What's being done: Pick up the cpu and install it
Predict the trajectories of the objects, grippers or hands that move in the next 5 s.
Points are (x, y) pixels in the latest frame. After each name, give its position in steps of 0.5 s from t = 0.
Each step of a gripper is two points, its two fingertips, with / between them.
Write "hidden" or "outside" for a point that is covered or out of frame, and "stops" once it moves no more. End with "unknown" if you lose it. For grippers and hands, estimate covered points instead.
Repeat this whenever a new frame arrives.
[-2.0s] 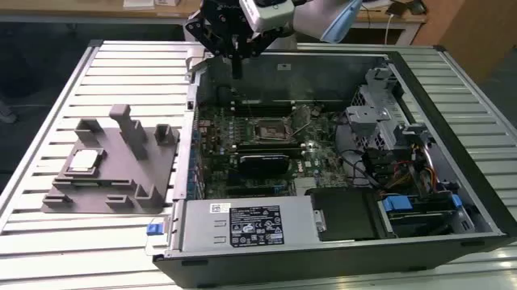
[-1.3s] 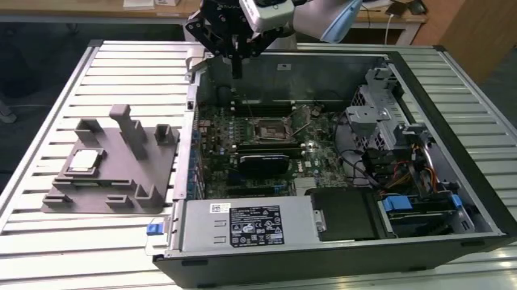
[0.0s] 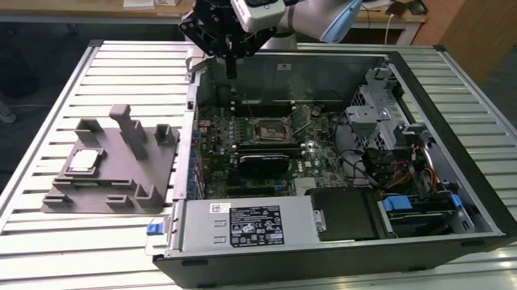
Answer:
gripper: (234, 82)/(233, 82) (231, 82)/(231, 82) (228, 82)/(228, 82) (225, 82)/(224, 82) (220, 82)/(220, 82) (215, 82)/(214, 82) (210, 83)/(209, 83) (205, 84)/(204, 84) (199, 85)/(198, 85) (194, 85)/(193, 85) (188, 85)/(188, 85)

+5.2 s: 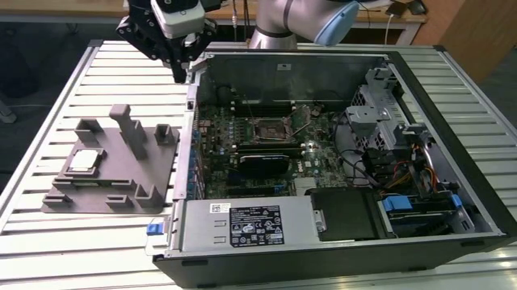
gripper: (185, 86)/(184, 86) (177, 86)/(177, 86) (171, 88)/(170, 88) (163, 90)/(163, 90) (156, 92)/(156, 92) (149, 93)/(149, 93) (142, 95)/(142, 95) (135, 97)/(135, 97) (127, 99)/(127, 99) (120, 100)/(119, 100) (114, 103)/(113, 103)

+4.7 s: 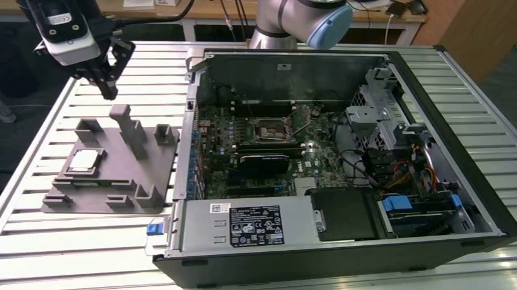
gripper: (117, 101)/(117, 101) (112, 104)/(111, 104) (106, 106)/(106, 106) (102, 109)/(102, 109) (99, 111)/(98, 111) (95, 114)/(95, 114) (92, 116)/(91, 116) (88, 118)/(88, 118) stops

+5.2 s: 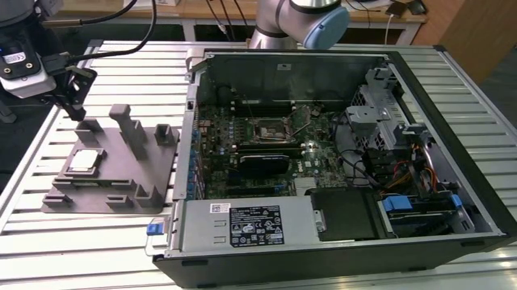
gripper: (86, 121)/(86, 121) (86, 123)/(86, 123) (86, 124)/(85, 124) (85, 126)/(84, 126) (84, 128)/(84, 128) (84, 130)/(84, 130) (84, 132)/(83, 132) (84, 134)/(83, 134) (84, 136)/(83, 136) stops

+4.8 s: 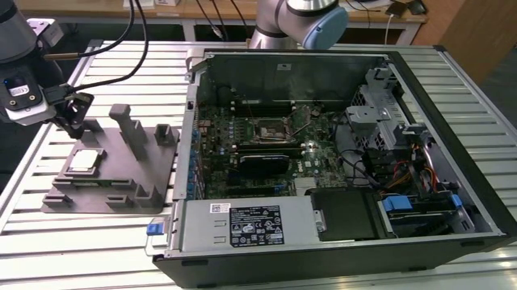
gripper: (84, 138)/(84, 138) (84, 140)/(84, 140) (84, 141)/(84, 141) (84, 142)/(84, 142) (84, 144)/(83, 144) (83, 146)/(82, 146) (83, 149)/(82, 149) (84, 153)/(83, 153) (85, 156)/(84, 156) (86, 158)/(86, 158) (87, 160)/(87, 160)

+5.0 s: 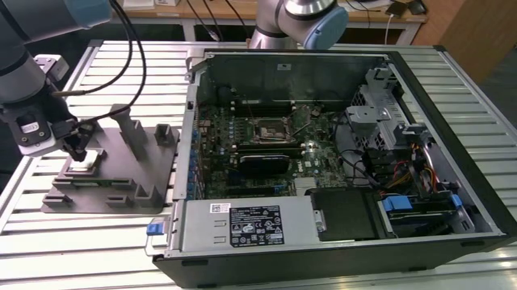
gripper: (87, 160)/(87, 160) (88, 162)/(88, 162) (88, 162)/(88, 162) (88, 162)/(87, 162) (88, 162)/(87, 162) (88, 162)/(87, 162) (92, 163)/(83, 162) (97, 162)/(77, 162) stops

